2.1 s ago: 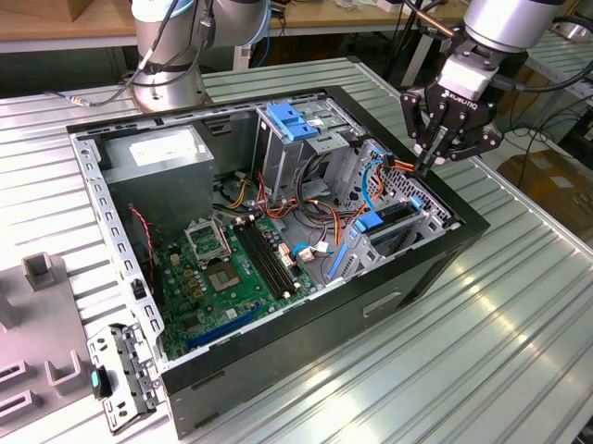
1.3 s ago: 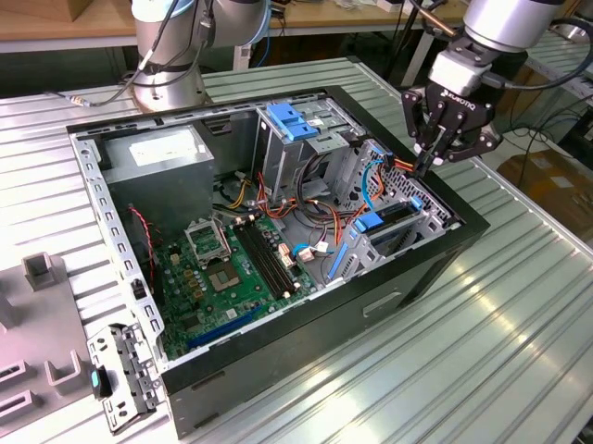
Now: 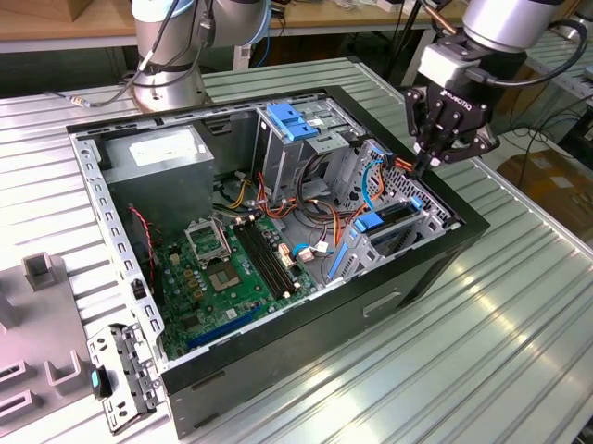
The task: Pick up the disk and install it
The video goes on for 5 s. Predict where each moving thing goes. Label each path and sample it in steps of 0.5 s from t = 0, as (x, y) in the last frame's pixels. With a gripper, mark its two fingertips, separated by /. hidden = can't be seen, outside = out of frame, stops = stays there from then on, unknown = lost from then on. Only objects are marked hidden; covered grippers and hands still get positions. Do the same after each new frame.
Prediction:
multicoloured SATA power cable: (395, 168) (394, 169) (393, 170) (392, 170) (391, 171) (389, 173) (387, 176) (383, 180) (383, 183) stops
gripper: (421, 168)/(424, 171) (418, 169)/(421, 172) (416, 170)/(419, 173) (415, 170)/(418, 174) (414, 171)/(417, 174) (412, 173)/(415, 176) (408, 180)/(411, 183) (402, 185)/(405, 189) (403, 190)/(406, 193) stops

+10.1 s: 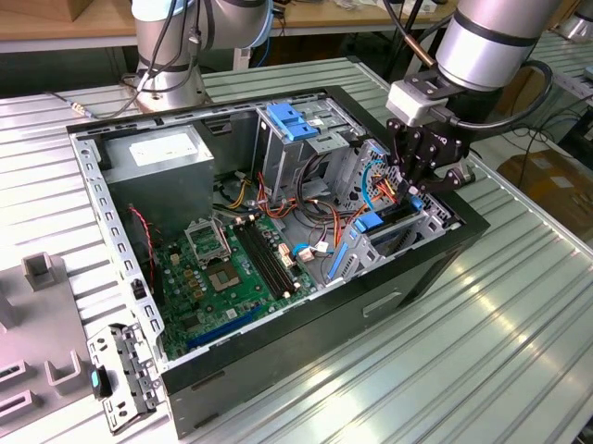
gripper: (405, 197)/(405, 198) (402, 198)/(403, 199) (399, 200)/(399, 200) (398, 199)/(399, 200) (403, 190)/(404, 191) (407, 183)/(408, 183) (407, 173)/(407, 173) (404, 168)/(405, 168) (400, 160)/(400, 161) (393, 152)/(393, 153) (392, 153)/(393, 154)

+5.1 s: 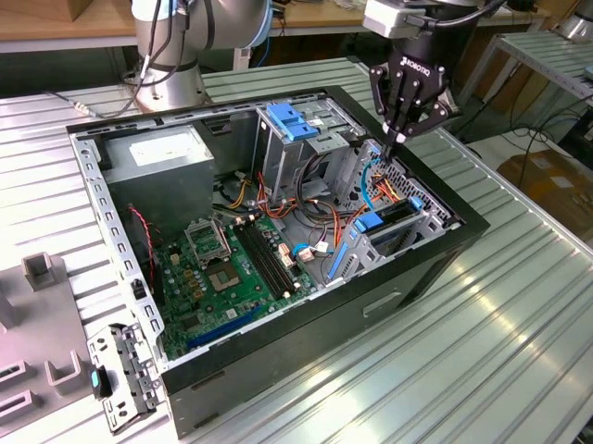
gripper: (392, 153)/(392, 153) (388, 151)/(393, 153) (390, 150)/(394, 153) (388, 157)/(392, 160) (390, 162)/(395, 164) (390, 165)/(398, 170) (391, 168)/(398, 172) (393, 170)/(396, 172) stops

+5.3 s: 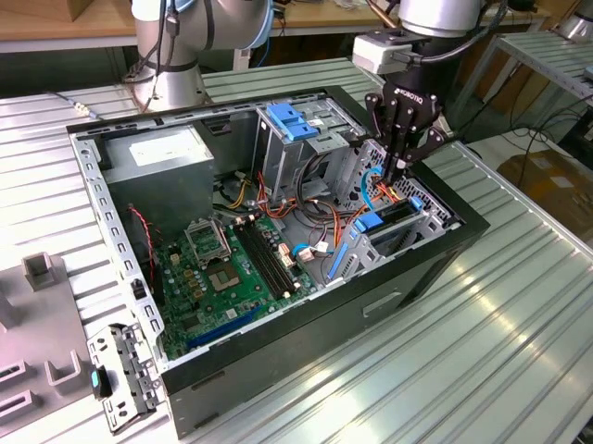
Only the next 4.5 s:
gripper: (392, 176)/(395, 178) (394, 180)/(397, 183) (393, 182)/(396, 185) (392, 182)/(396, 185) (392, 182)/(396, 185) (392, 182)/(396, 185) (391, 182)/(394, 185) (393, 185)/(396, 188) (393, 187)/(396, 190) (394, 189)/(397, 192)

